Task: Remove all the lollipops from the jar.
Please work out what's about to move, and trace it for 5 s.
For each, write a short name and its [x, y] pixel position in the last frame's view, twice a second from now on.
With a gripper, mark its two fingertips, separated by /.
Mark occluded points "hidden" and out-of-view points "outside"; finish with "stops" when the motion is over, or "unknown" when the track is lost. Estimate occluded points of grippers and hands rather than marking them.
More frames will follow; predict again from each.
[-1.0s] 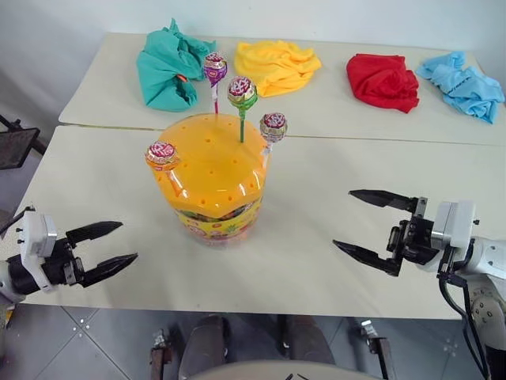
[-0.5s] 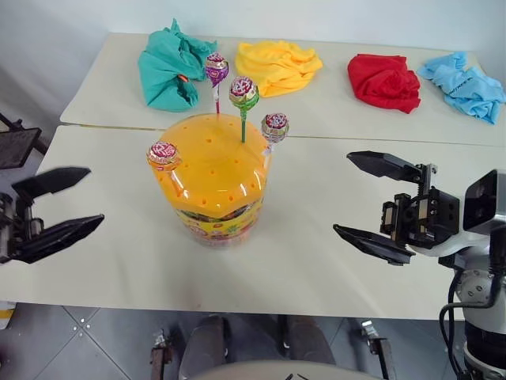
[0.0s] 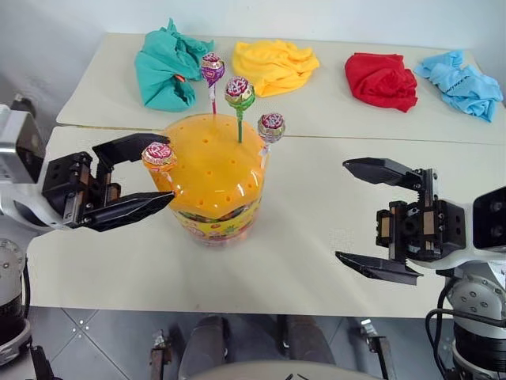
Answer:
orange lollipop: [161, 163] [137, 122] [89, 170] [114, 231] [127, 234] [124, 238] [122, 241] [118, 244] stops
purple lollipop: [213, 75] [213, 75] [206, 76] [220, 75] [227, 76] [218, 77] [176, 50] [107, 59] [93, 178] [88, 226] [87, 230]
pink lollipop with white stick: [270, 134] [270, 134] [265, 135] [277, 134] [282, 133] [275, 135] [270, 135] [265, 137] [271, 137] stops
green lollipop: [240, 101] [243, 100] [233, 103] [248, 101] [254, 101] [246, 102] [241, 103] [234, 104] [239, 105] stops
left gripper: [169, 139]/[175, 194] [150, 125]/[153, 140] [90, 172]/[93, 175] [99, 205]/[107, 214] [104, 92]/[114, 116] [213, 70]/[225, 93] [181, 48]/[185, 53] [102, 51]/[111, 52] [86, 177]/[101, 183] [55, 163]/[69, 181] [85, 144]/[84, 180]
right gripper: [342, 163]/[335, 253] [342, 167]/[331, 254] [321, 216]/[330, 297] [344, 209]/[346, 280] [429, 146]/[401, 211] [432, 134]/[393, 198] [391, 139]/[359, 208] [341, 159]/[329, 237] [326, 195]/[324, 264] [319, 150]/[307, 207] [249, 116]/[240, 177]

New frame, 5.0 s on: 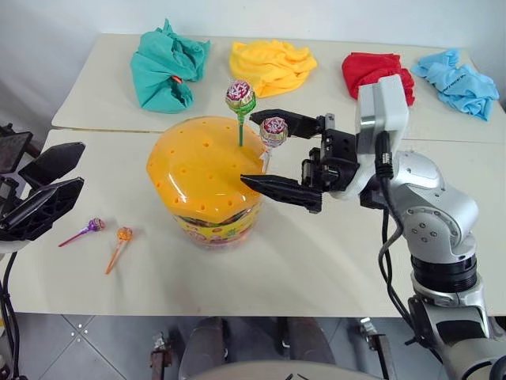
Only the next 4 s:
pink lollipop with white stick: [273, 138] [274, 139] [375, 183] [424, 217] [416, 232] [407, 246] stops
green lollipop: [241, 105] [240, 101] [240, 104] [238, 105] [237, 105] [237, 105] [247, 74] [329, 101] [430, 187]
left gripper: [85, 144]/[84, 180] [96, 150]/[92, 187] [128, 171]/[124, 218] [137, 178]/[132, 226] [126, 168]/[124, 212] [116, 159]/[115, 198] [111, 152]/[112, 191] [126, 169]/[126, 212] [149, 202]/[150, 250]
right gripper: [249, 116]/[240, 177] [251, 155]/[249, 161] [365, 195]/[363, 200] [398, 205]/[394, 215] [327, 165]/[320, 188] [255, 126]/[247, 161] [240, 110]/[236, 123] [321, 136]/[315, 146] [436, 202]/[425, 214]

